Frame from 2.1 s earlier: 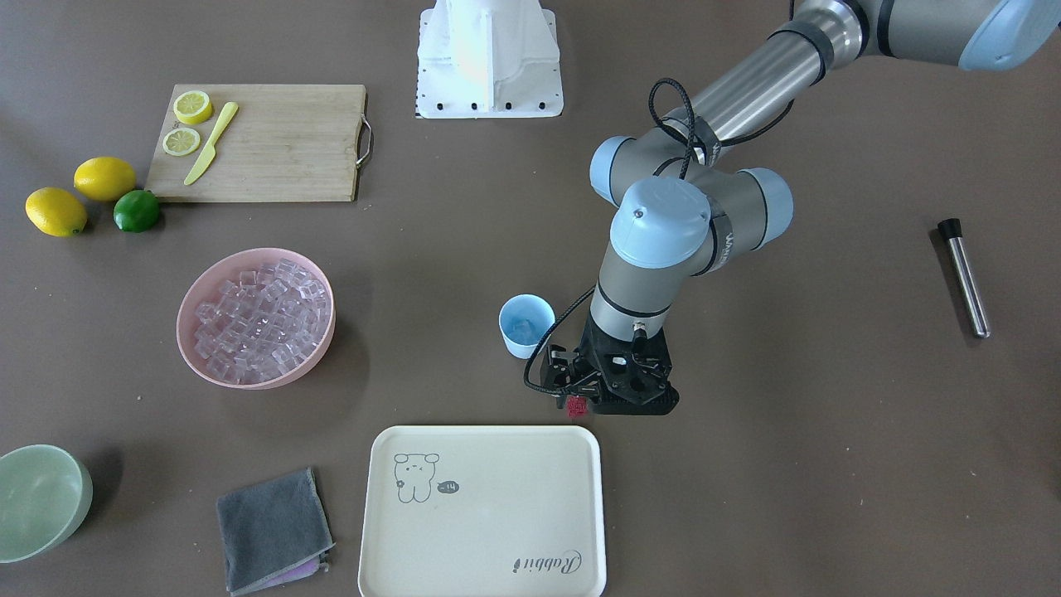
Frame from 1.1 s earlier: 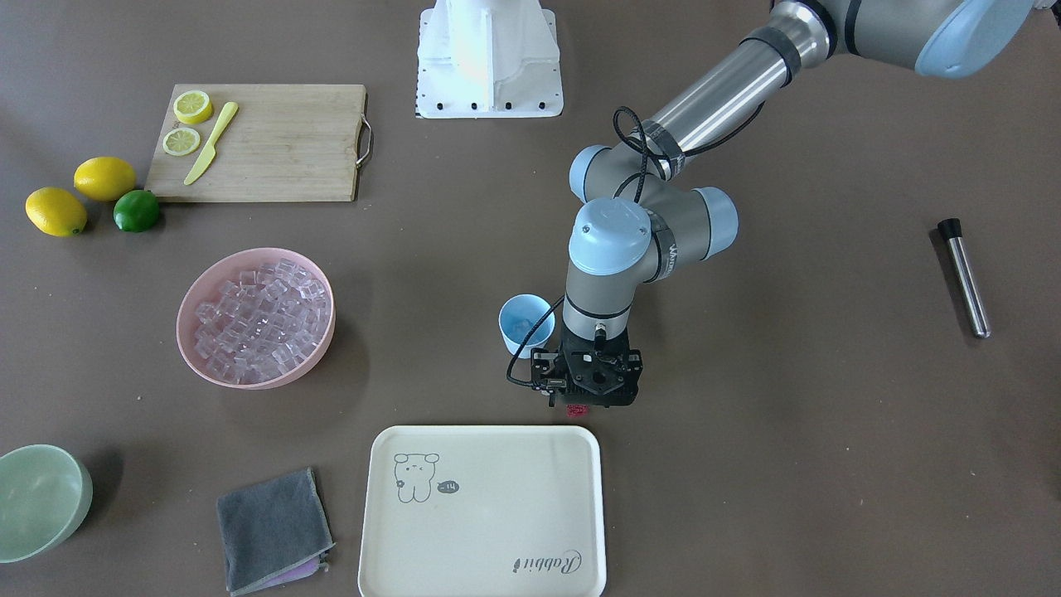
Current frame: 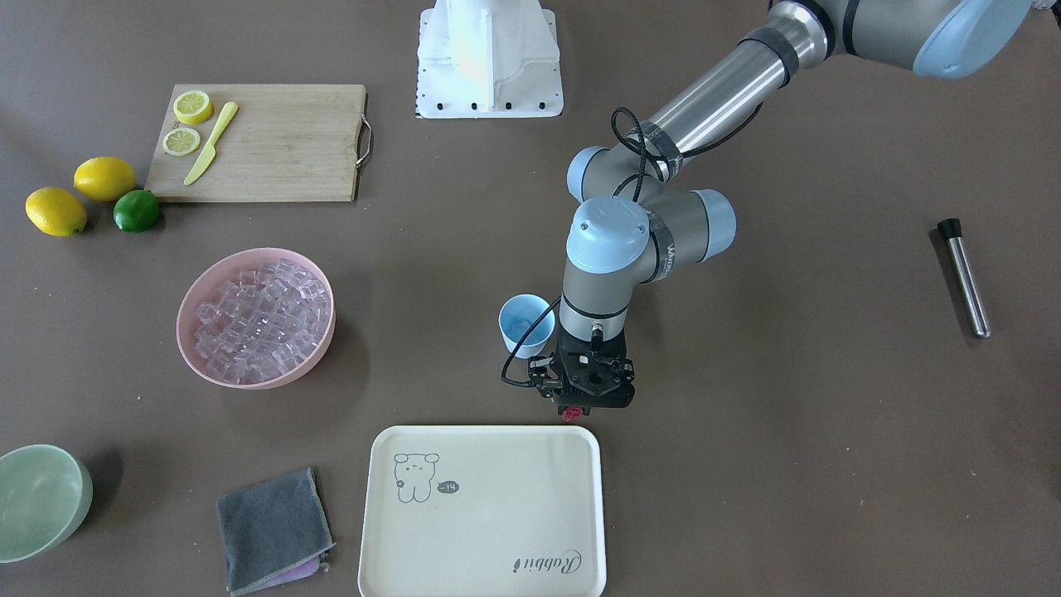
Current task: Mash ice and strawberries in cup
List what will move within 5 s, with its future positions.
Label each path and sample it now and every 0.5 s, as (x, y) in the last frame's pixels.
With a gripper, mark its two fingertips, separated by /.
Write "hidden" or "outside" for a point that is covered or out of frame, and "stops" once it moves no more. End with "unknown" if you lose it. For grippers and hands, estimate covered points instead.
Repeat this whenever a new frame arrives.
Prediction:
red strawberry: (574, 410) (557, 356) (540, 303) (532, 291) (531, 318) (532, 324) stops
robot's left gripper: (579, 409)/(557, 408) (567, 381)/(543, 380) (552, 291)/(529, 290) (539, 287)/(517, 286) (538, 319)/(516, 318) (541, 319)/(509, 317) (633, 330)/(574, 332) (889, 360)/(833, 367) (1042, 351)/(989, 359) (1054, 334)/(1005, 343) (1047, 332)/(997, 341)

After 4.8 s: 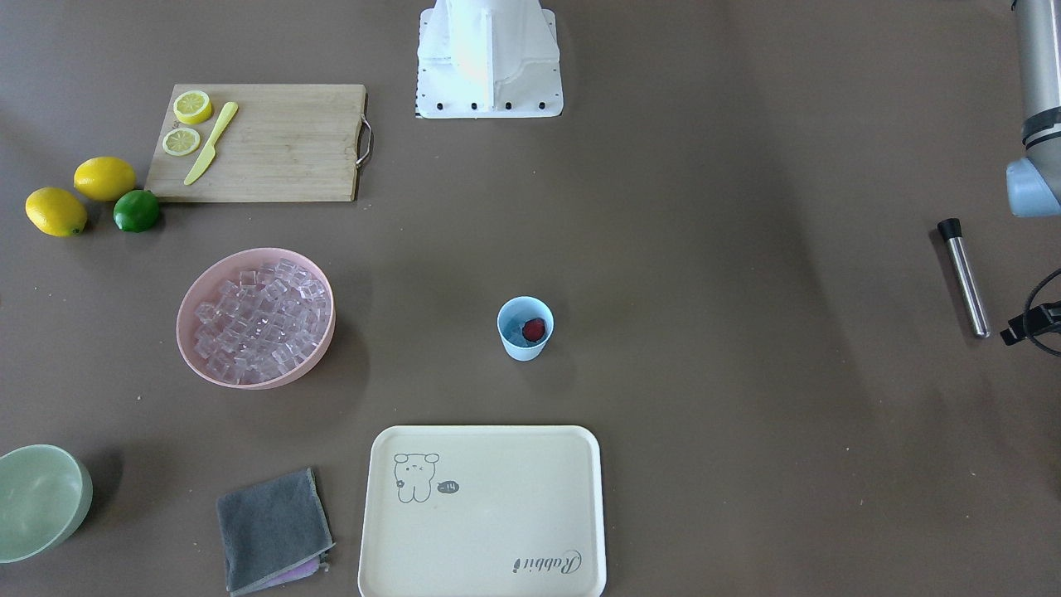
steel muddler with black tip: (965, 279) (965, 279) (963, 279) (959, 279) (955, 279) (954, 290) (937, 309) (872, 319) (757, 313) (646, 307) (555, 309)
robot's left gripper: (1051, 332)/(1002, 341) (1021, 326)/(973, 333) (999, 310)/(953, 315) (977, 312)/(948, 315) (969, 315)/(953, 316) (967, 324)/(951, 325) (964, 363)/(946, 362) (912, 370)/(892, 369) (783, 355)/(761, 352) (626, 321)/(602, 316) (583, 336)/(558, 332)
robot's right gripper: outside (1, 307)/outside (3, 311)/outside (3, 309)/outside outside outside (1, 309)/outside (14, 307)/outside (24, 309)/outside (33, 313)/outside (37, 312)/outside

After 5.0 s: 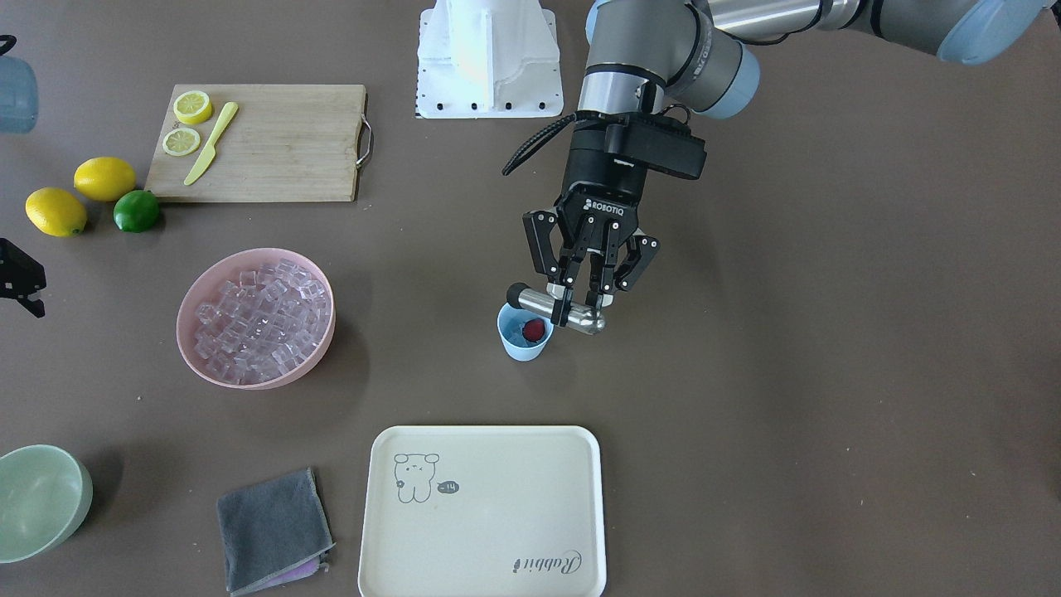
steel muddler with black tip: (555, 308) (553, 332) (551, 339) (549, 334) (547, 330) (548, 334) (549, 337) (604, 349) (690, 367) (782, 376) (908, 343)
robot's left gripper: (583, 334)/(558, 330) (582, 367)/(559, 364) (571, 359)/(548, 356) (571, 355)/(549, 352) (567, 350)/(544, 347) (574, 353)/(550, 349) (573, 362)/(550, 360) (570, 353)/(546, 348) (679, 400)/(654, 396) (855, 423)/(834, 423) (965, 389)/(946, 389)

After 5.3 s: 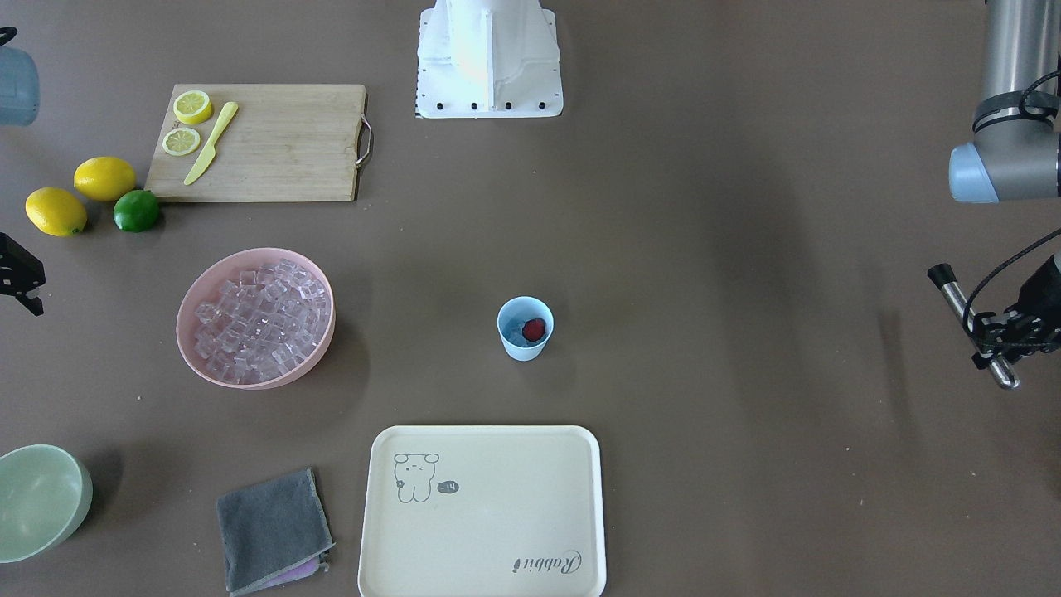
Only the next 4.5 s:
steel muddler with black tip: (973, 327) (959, 316) (947, 305) stops
robot's left gripper: (994, 367)/(974, 367) (976, 344)/(957, 342) (974, 339)/(941, 336) outside/(1022, 325) outside outside outside outside outside outside
robot's right gripper: (35, 311)/outside (32, 315)/outside (29, 318)/outside (29, 316)/outside (24, 306)/outside (20, 304)/outside (21, 307)/outside (19, 308)/outside outside outside

